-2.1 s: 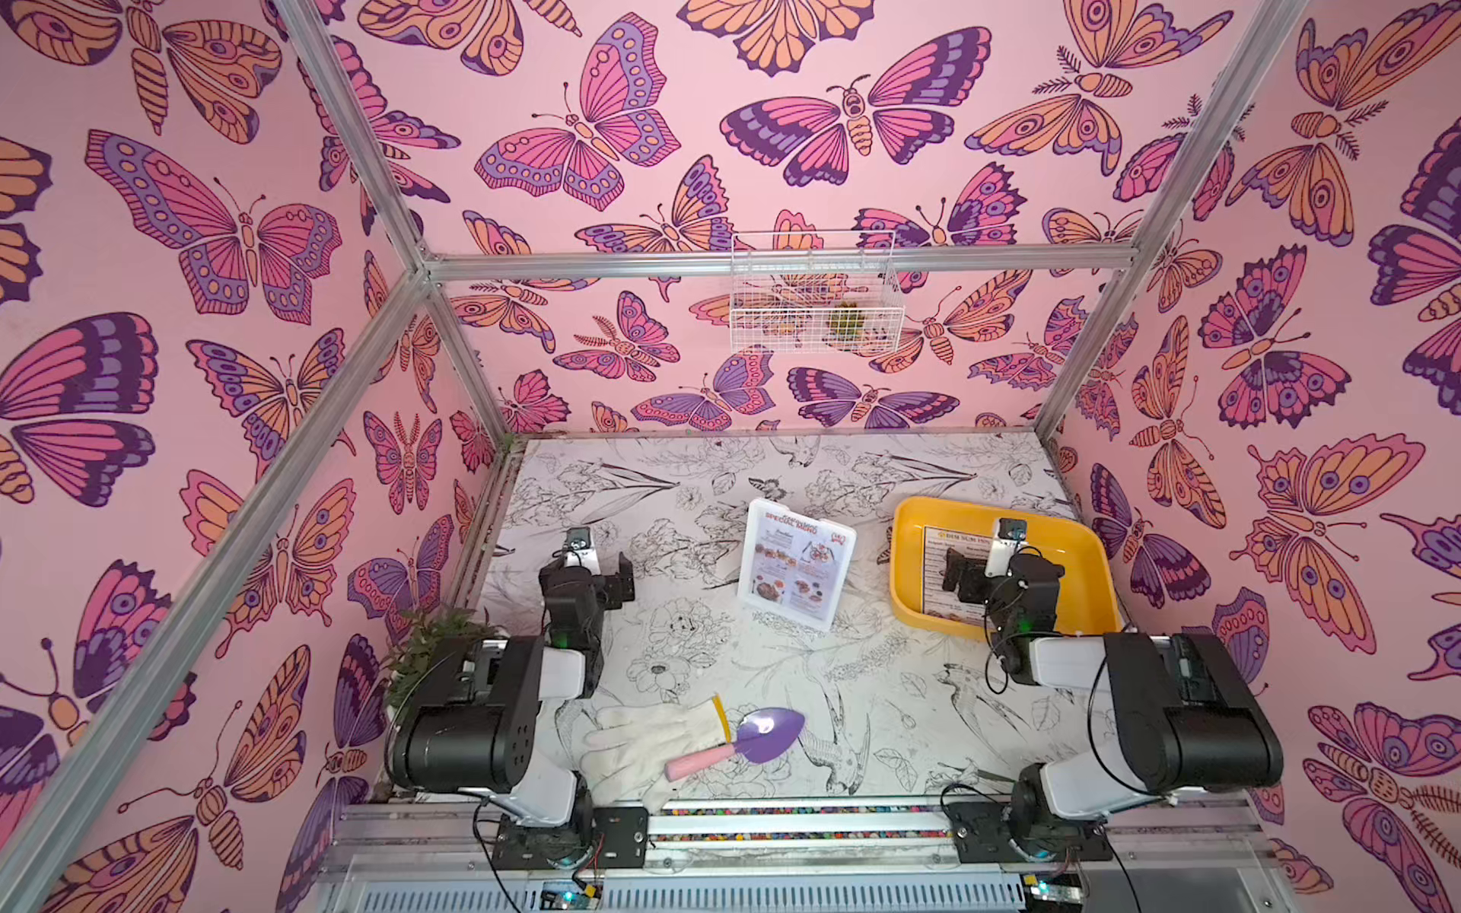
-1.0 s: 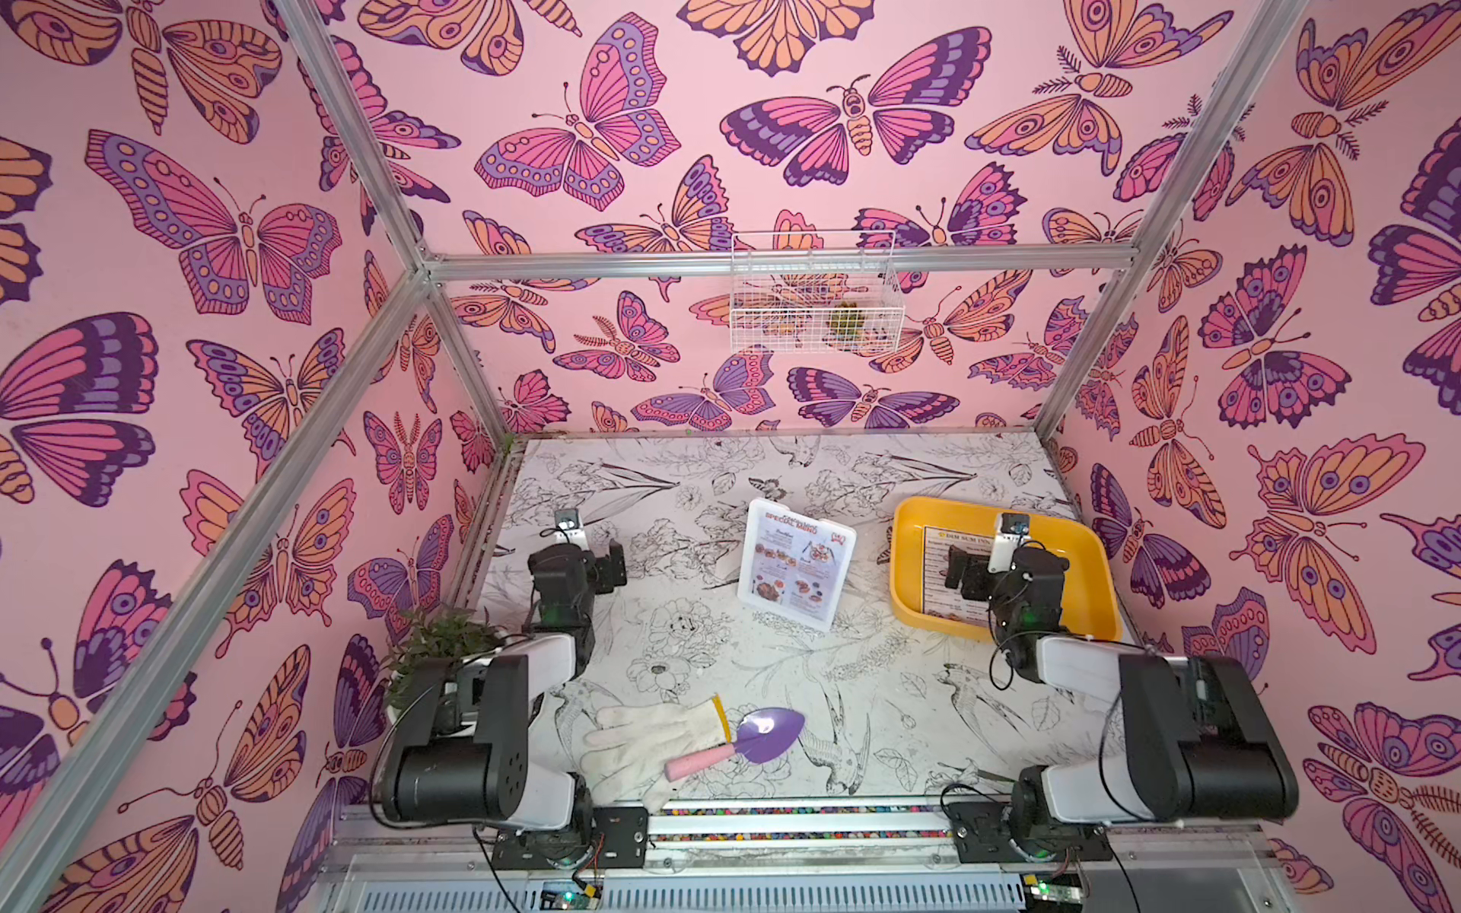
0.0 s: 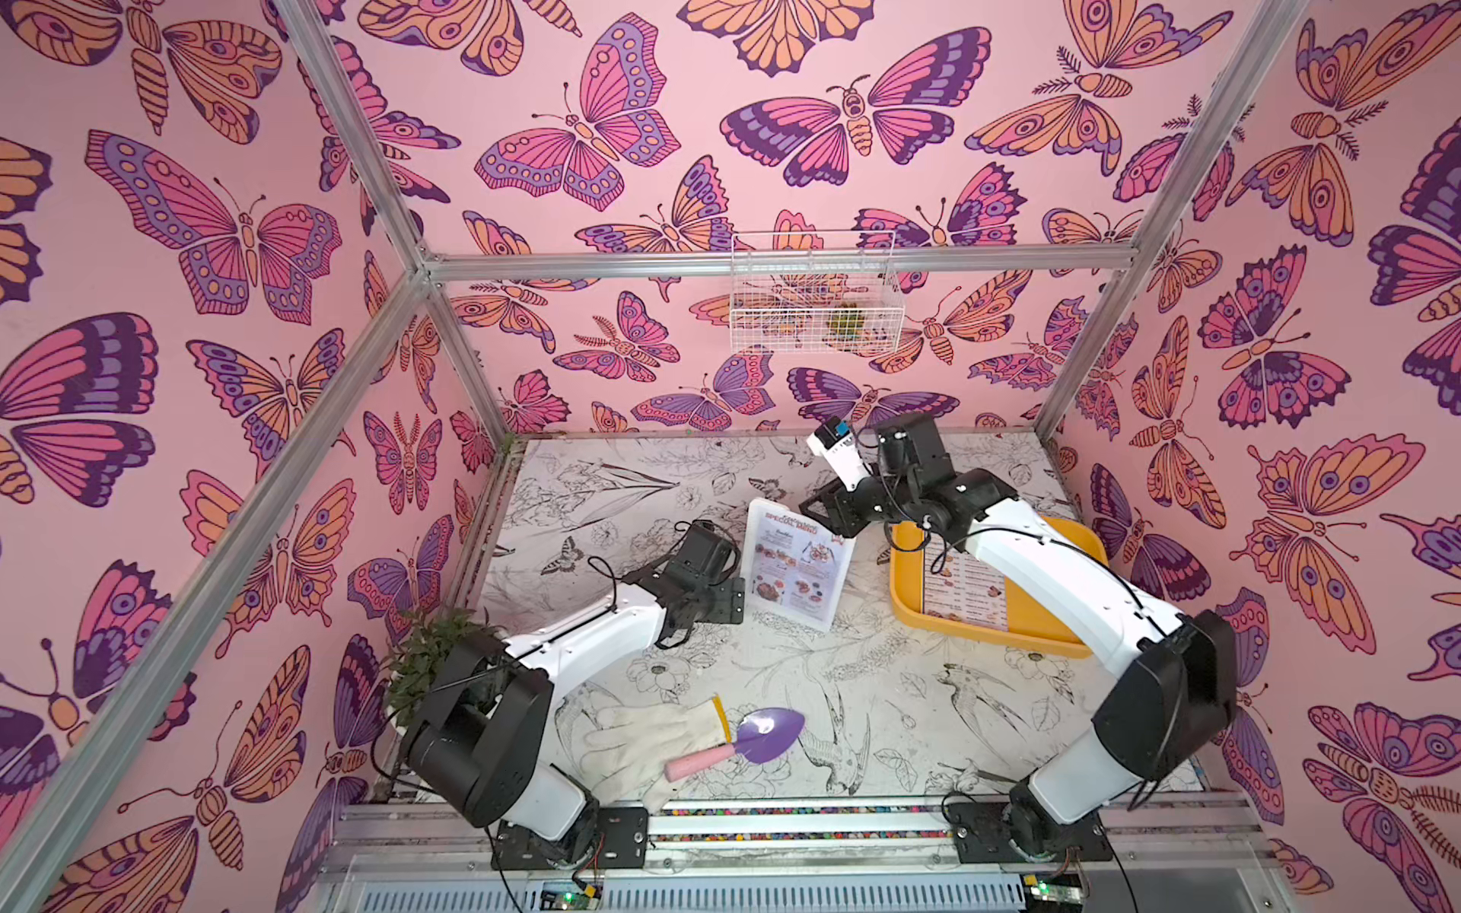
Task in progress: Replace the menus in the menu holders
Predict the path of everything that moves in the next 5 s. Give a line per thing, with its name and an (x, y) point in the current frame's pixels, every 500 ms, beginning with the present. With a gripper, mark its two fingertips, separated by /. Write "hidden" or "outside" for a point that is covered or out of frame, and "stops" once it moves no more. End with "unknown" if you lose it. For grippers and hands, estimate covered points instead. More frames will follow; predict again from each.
pink special menu sheet: (797, 564) (797, 564) (797, 564) (798, 563) (800, 561) (808, 534) (796, 500) (743, 551) (684, 643) (674, 626) (669, 611)
robot's left gripper: (685, 595)/(736, 598) (683, 592)/(733, 595) (683, 592)/(733, 595) (684, 590)/(734, 594) (691, 579)/(741, 582) (694, 570)/(744, 574) (627, 519)/(686, 512) (527, 506)/(589, 489) (534, 521)/(595, 502) (536, 527)/(596, 506) (568, 539)/(629, 524)
robot's right gripper: (800, 508)/(816, 496) (802, 519)/(809, 514) (797, 520)/(802, 516) (797, 521)/(798, 520) (801, 515)/(803, 514) (813, 494)/(813, 494) (824, 434)/(824, 434) (718, 538)/(718, 538) (681, 568)/(681, 568) (664, 551)/(665, 547) (675, 540)/(687, 508)

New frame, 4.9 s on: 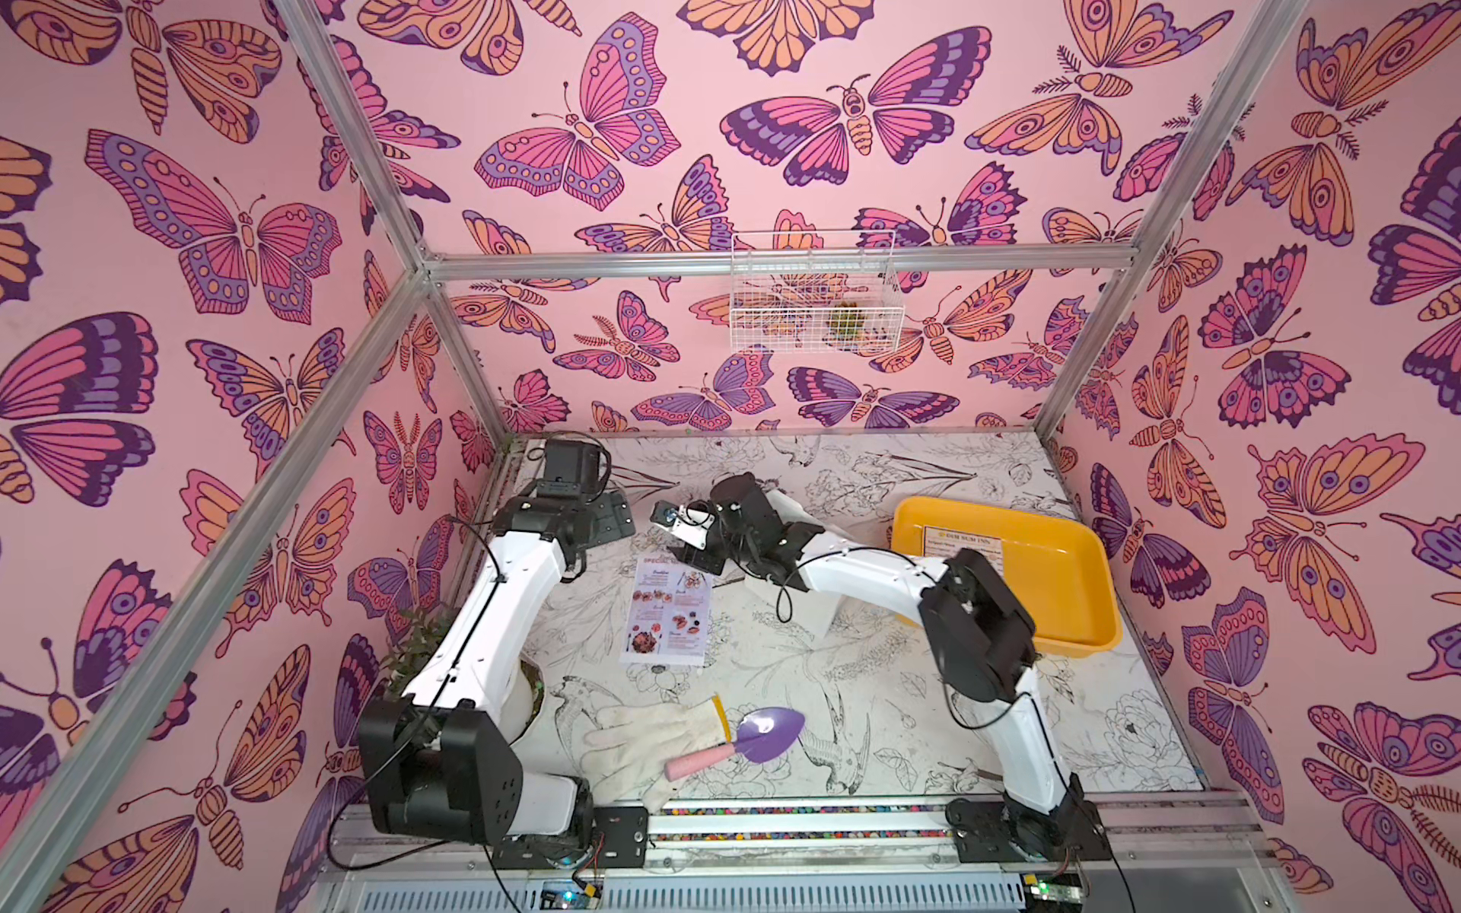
yellow plastic tray: (1002, 573) (1002, 573) (1002, 573) (1002, 573) (1002, 573) (1002, 574) (1002, 575) (1005, 577) (1006, 577) (1006, 581) (1016, 600)
white dim sum menu sheet: (966, 577) (966, 577) (966, 577) (966, 577) (966, 577) (966, 578) (966, 579) (968, 582) (968, 584) (969, 589) (975, 612)
robot's left gripper: (555, 536)/(616, 518) (694, 629)/(753, 644) (794, 635)/(830, 645) (765, 606)/(799, 611) (735, 556)/(768, 558) (733, 535)/(772, 537) (726, 614)/(774, 625) (792, 670)/(839, 693) (824, 654)/(873, 677) (825, 659)/(874, 682) (840, 662)/(888, 684)
robot's right gripper: (667, 547)/(678, 516) (860, 529)/(895, 515) (965, 563)/(1003, 572) (916, 567)/(947, 570) (851, 565)/(877, 566) (862, 564)/(889, 568) (879, 553)/(903, 555) (893, 596)/(900, 597) (901, 603)/(923, 605) (889, 595)/(899, 595) (909, 635)/(917, 635)

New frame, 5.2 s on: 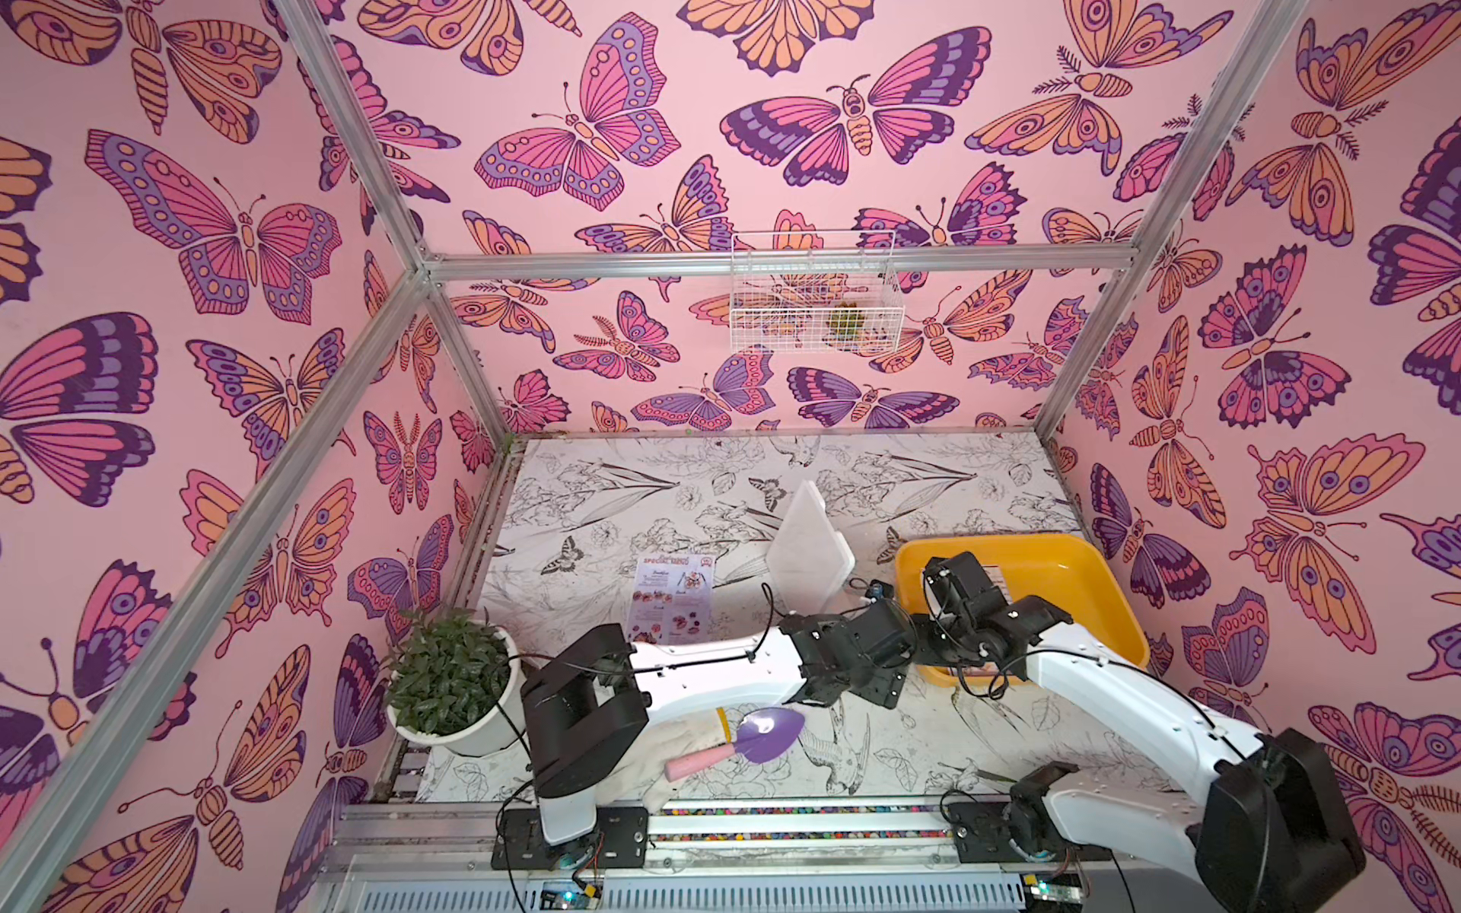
white dim sum menu sheet: (977, 621) (979, 621) (981, 621) (974, 621) (956, 621) (951, 621) stops
robot's left gripper: (849, 655)/(898, 677) (895, 659)/(947, 683) (893, 624)/(944, 645) (906, 616)/(954, 637) (904, 614)/(951, 634) (890, 610)/(937, 627) (901, 615)/(938, 624) (899, 607)/(924, 611) (896, 598)/(917, 601) (903, 594)/(912, 595) (912, 591)/(913, 591)
robot's right gripper: (906, 645)/(923, 646) (962, 572)/(1014, 597) (987, 578)/(1035, 610) (967, 571)/(1008, 600) (936, 583)/(973, 612) (930, 596)/(966, 627) (931, 598)/(966, 630) (931, 601)/(965, 631) (931, 601)/(965, 631) (931, 601)/(965, 631) (941, 600)/(977, 633)

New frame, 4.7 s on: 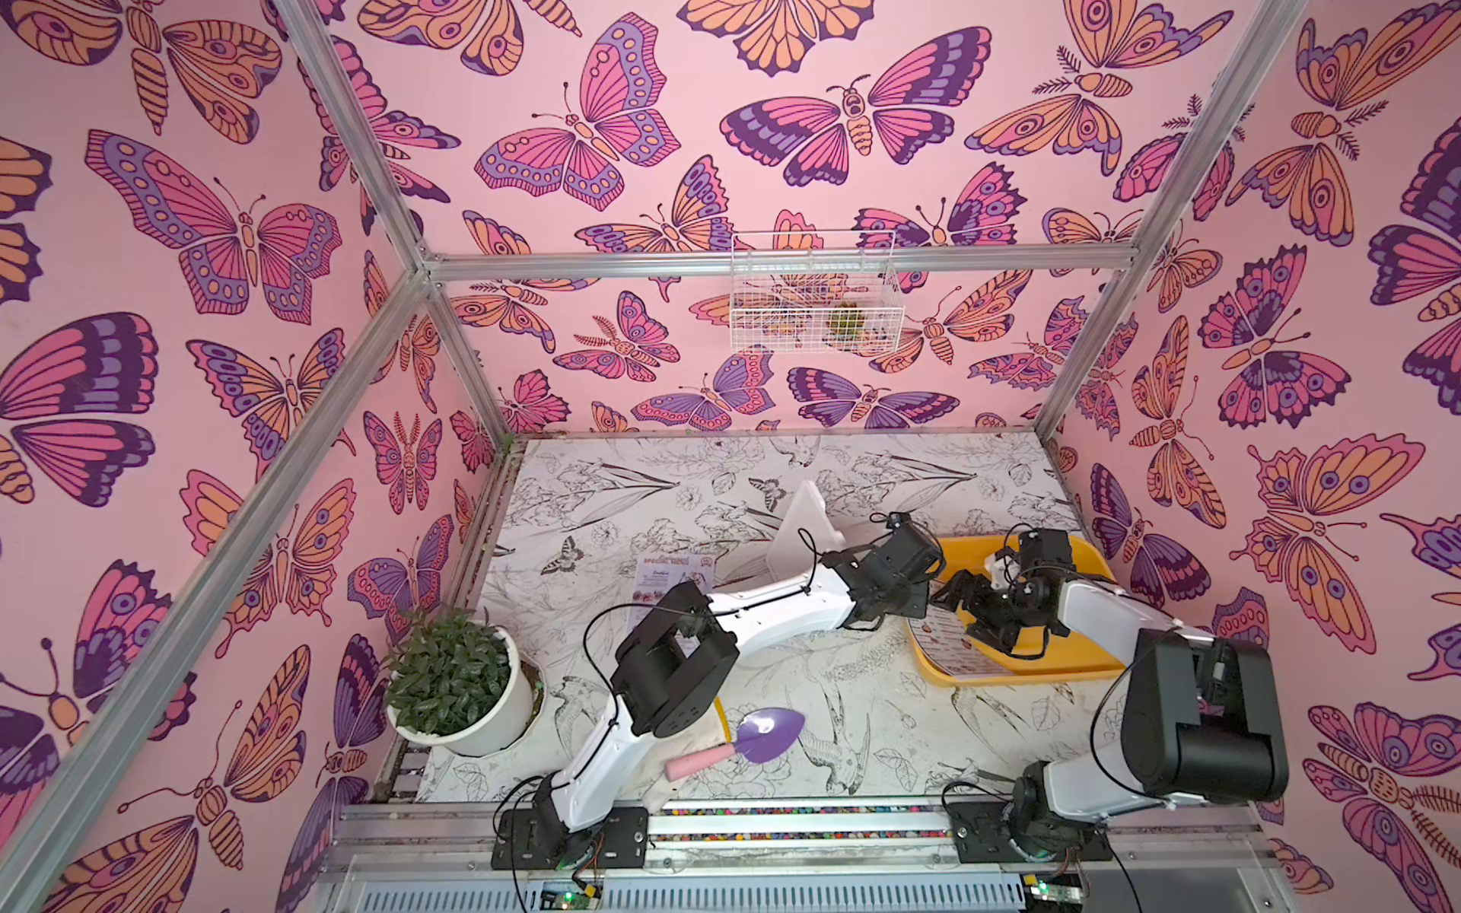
white dim sum menu sheet: (945, 619) (950, 608) (942, 567) (923, 500) (916, 490) (913, 490) (908, 485) (907, 484) (906, 486) (901, 471) (880, 457)
robot's left gripper: (907, 592)/(912, 593) (933, 579)/(934, 579) (959, 531)/(959, 532) (946, 453)/(947, 453) (935, 461)/(935, 462) (922, 452)/(923, 453) (893, 439)/(894, 439) (885, 436)/(885, 436) (884, 431)/(885, 432) (816, 428)/(864, 445) (725, 500)/(767, 507)
robot's right gripper: (931, 601)/(965, 631) (963, 577)/(1000, 610) (1011, 508)/(1040, 540) (975, 509)/(989, 515) (929, 527)/(939, 506) (929, 524)/(934, 501) (933, 527)/(938, 506) (935, 505)/(937, 500) (936, 497)/(936, 496) (929, 484)/(929, 484) (904, 457)/(904, 456)

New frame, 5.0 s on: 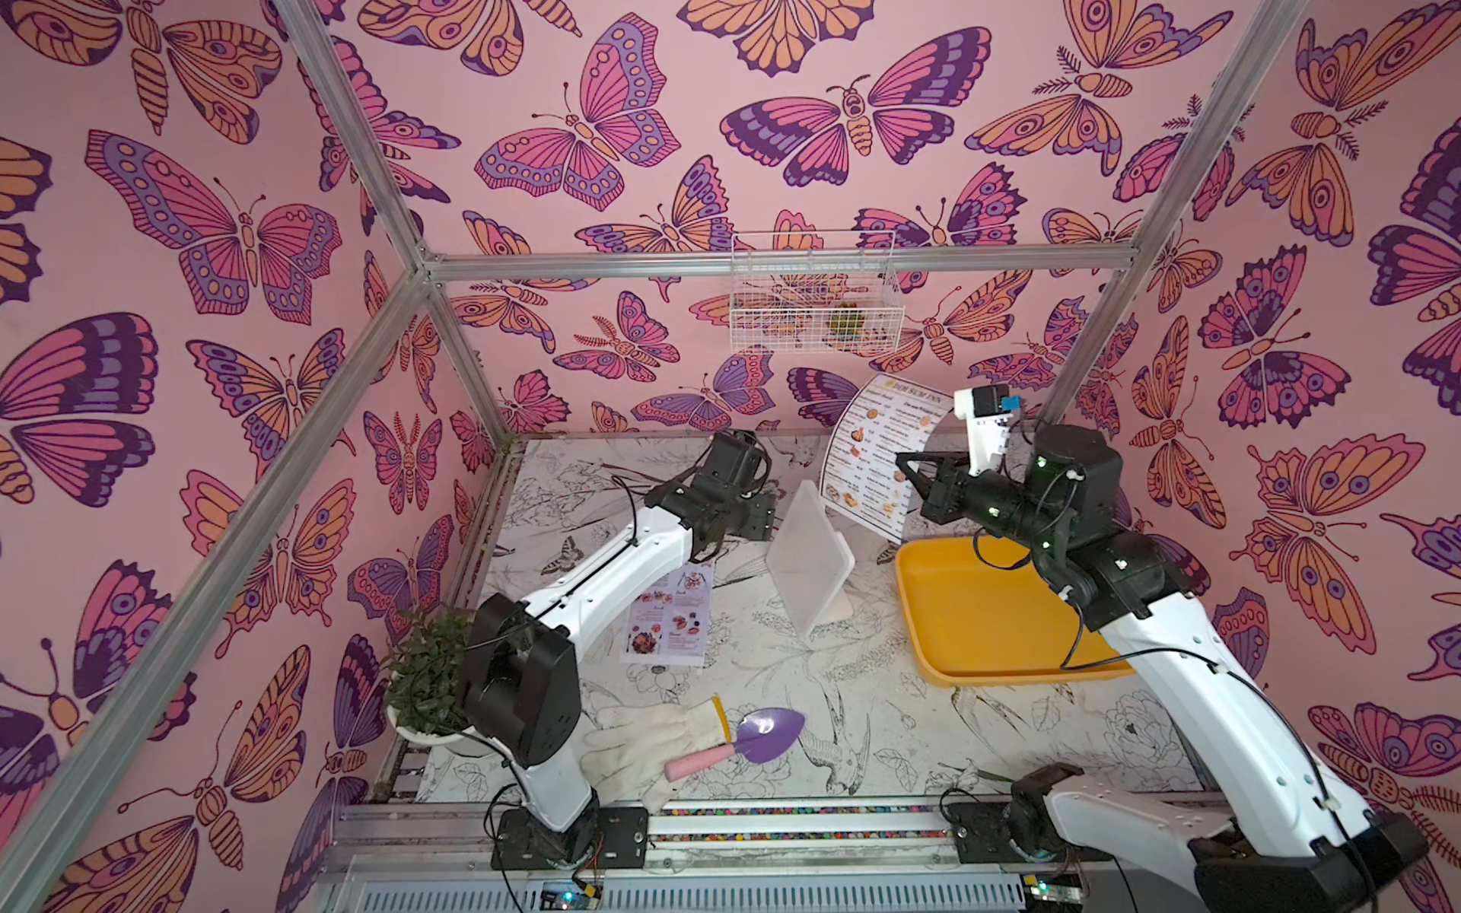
white dim sum menu sheet: (879, 456) (895, 459) (895, 470) (898, 465) (893, 471) (890, 477) (890, 477) (889, 480) (888, 483) (884, 480) (865, 492)
robot's left gripper: (726, 505)/(768, 513) (752, 511)/(790, 516) (760, 506)/(798, 509) (749, 519)/(786, 520) (748, 518)/(785, 519) (746, 521)/(783, 523) (746, 519)/(783, 521) (748, 520)/(785, 522) (747, 520)/(785, 522) (755, 523)/(793, 526) (764, 547)/(802, 554)
robot's right gripper: (899, 457)/(900, 457) (897, 454)/(898, 454) (898, 463)/(899, 463) (901, 454)/(902, 454) (897, 458)/(897, 458) (895, 462)/(896, 462) (894, 462)/(895, 463) (894, 462)/(894, 462) (893, 465)/(894, 465) (890, 467)/(891, 467) (871, 471)/(871, 471)

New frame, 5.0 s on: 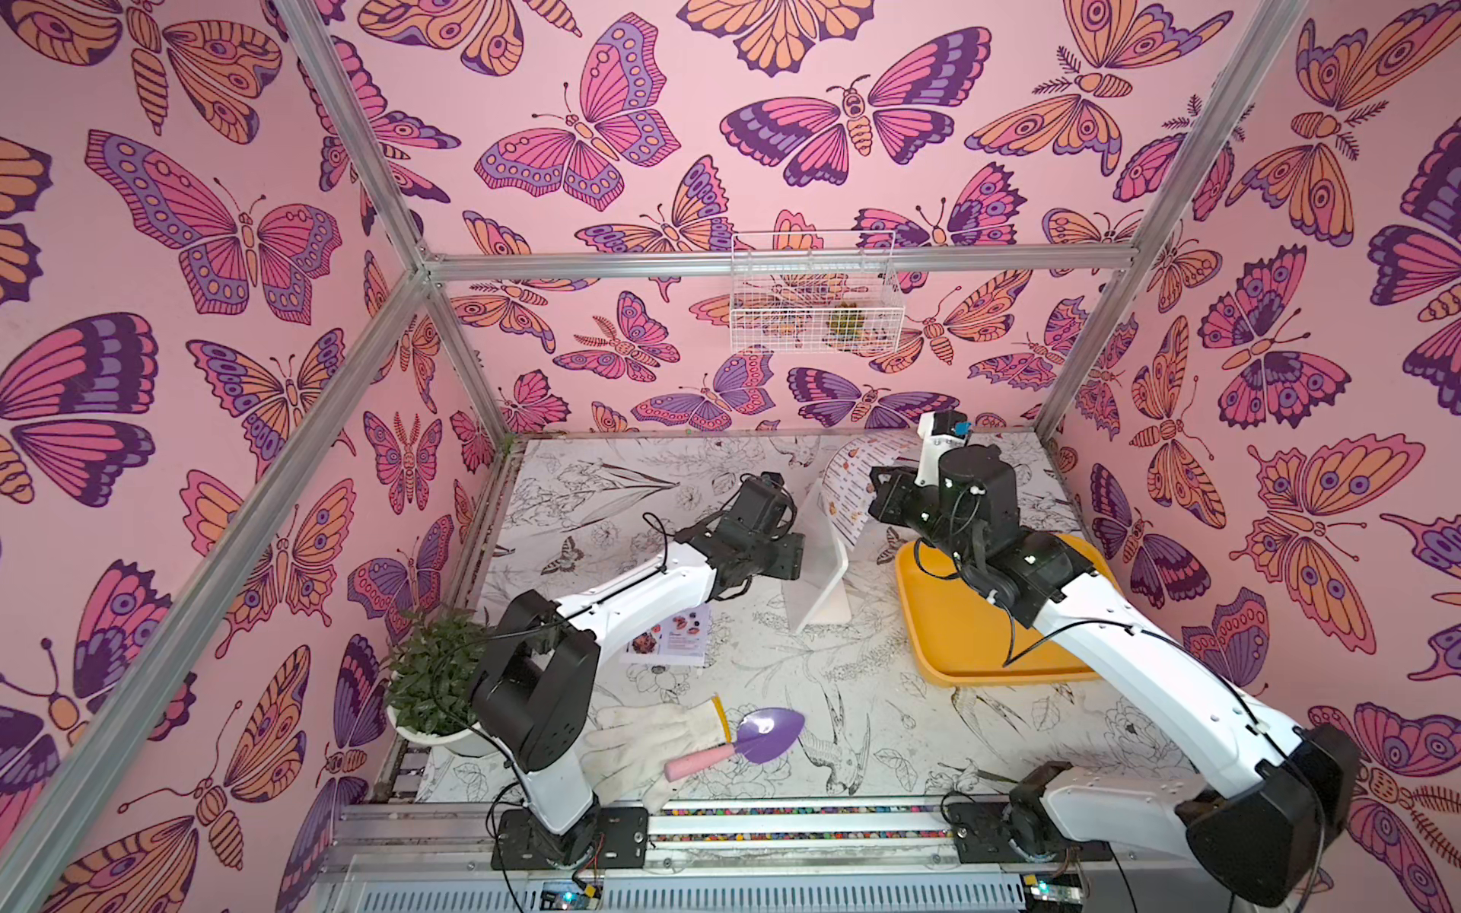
robot's left gripper: (763, 545)/(801, 552) (771, 564)/(810, 572) (776, 567)/(814, 573) (779, 570)/(817, 575) (781, 569)/(820, 572) (779, 575)/(818, 578) stops
robot's right gripper: (872, 471)/(873, 472) (866, 471)/(866, 471) (862, 478)/(862, 478) (857, 485)/(858, 486) (854, 498)/(854, 498) (849, 495)/(849, 495) (850, 499)/(850, 499) stops

